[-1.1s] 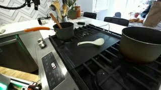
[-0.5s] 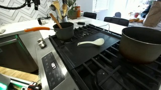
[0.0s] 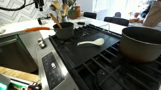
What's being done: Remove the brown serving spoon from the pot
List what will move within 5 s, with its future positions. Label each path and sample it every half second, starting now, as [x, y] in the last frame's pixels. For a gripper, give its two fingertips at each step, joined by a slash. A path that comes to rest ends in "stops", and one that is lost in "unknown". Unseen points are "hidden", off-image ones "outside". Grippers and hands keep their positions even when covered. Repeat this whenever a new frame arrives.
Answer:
brown wooden serving spoon: [61, 28] [61, 28] [61, 28] [61, 28] [61, 28] [61, 28] [61, 28] [61, 27] [61, 27] [61, 24] [60, 15]
gripper: [42, 11]/[38, 9] [48, 14]/[48, 11] [51, 16]/[55, 13] [54, 21]/[61, 18] [56, 24]/[62, 20] [55, 27]/[63, 25] [57, 30]/[64, 28] [59, 31]/[65, 29] [62, 32]/[64, 31] [62, 30]/[64, 29] [60, 20]/[62, 19]

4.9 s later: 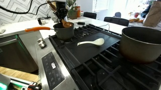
brown wooden serving spoon: [61, 16] [58, 11] [61, 10] [68, 19] [76, 31] [79, 38] [76, 41] [76, 42] [74, 45] [74, 46] [74, 46]
gripper: [61, 23]/[63, 22] [57, 16]/[59, 15] [60, 15]/[62, 14] [65, 25]/[68, 24] [75, 37]/[78, 36] [78, 43]/[79, 42] [76, 46]/[77, 44] [75, 47]/[76, 45] [74, 50]/[76, 47] [74, 46]/[76, 40] [68, 31]/[67, 26]

